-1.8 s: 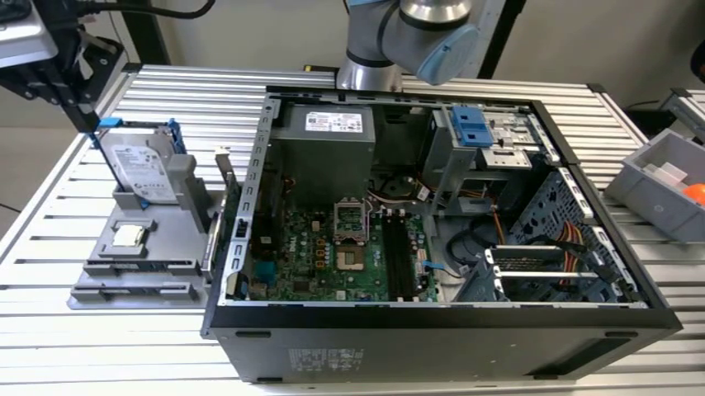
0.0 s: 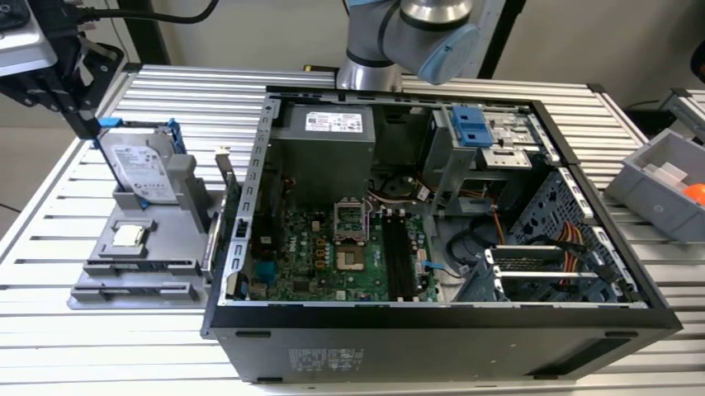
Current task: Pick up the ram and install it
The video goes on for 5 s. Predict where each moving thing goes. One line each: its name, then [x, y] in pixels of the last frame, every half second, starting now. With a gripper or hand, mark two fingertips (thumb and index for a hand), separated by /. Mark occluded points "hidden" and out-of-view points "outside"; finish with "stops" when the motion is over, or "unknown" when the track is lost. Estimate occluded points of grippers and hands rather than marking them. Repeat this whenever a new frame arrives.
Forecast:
gripper: [91, 131]/[91, 131] [92, 133]/[92, 133] [91, 135]/[91, 135] [90, 139]/[90, 139] [88, 142]/[88, 142] [86, 146]/[86, 146] [84, 149]/[84, 149] [82, 154]/[82, 154] [80, 159]/[80, 159] [78, 163]/[78, 163] [76, 166]/[76, 166]

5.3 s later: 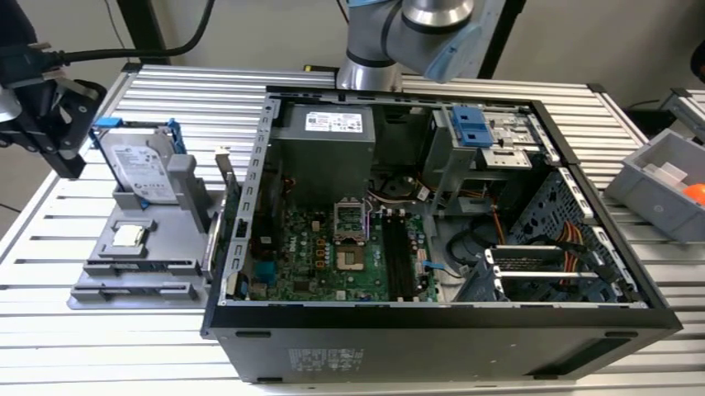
gripper: [75, 168]/[75, 168] [73, 172]/[73, 172] [71, 175]/[71, 175] [71, 176]/[71, 176] [69, 179]/[69, 179] stops

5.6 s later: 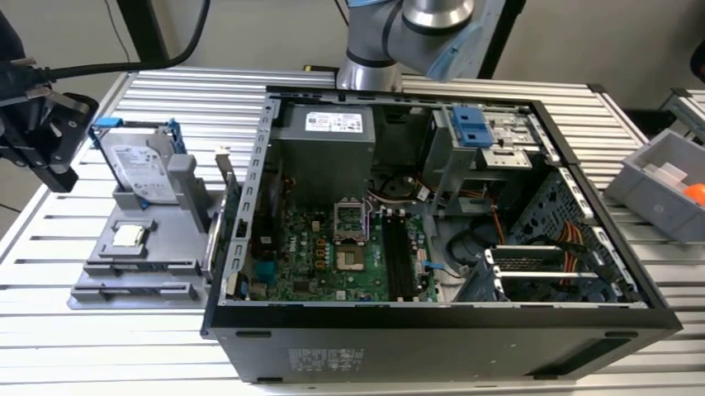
human hand: outside outside outside outside outside outside outside [677, 79]/[682, 85] [662, 76]/[668, 82] [653, 75]/[659, 80] [653, 75]/[659, 81]

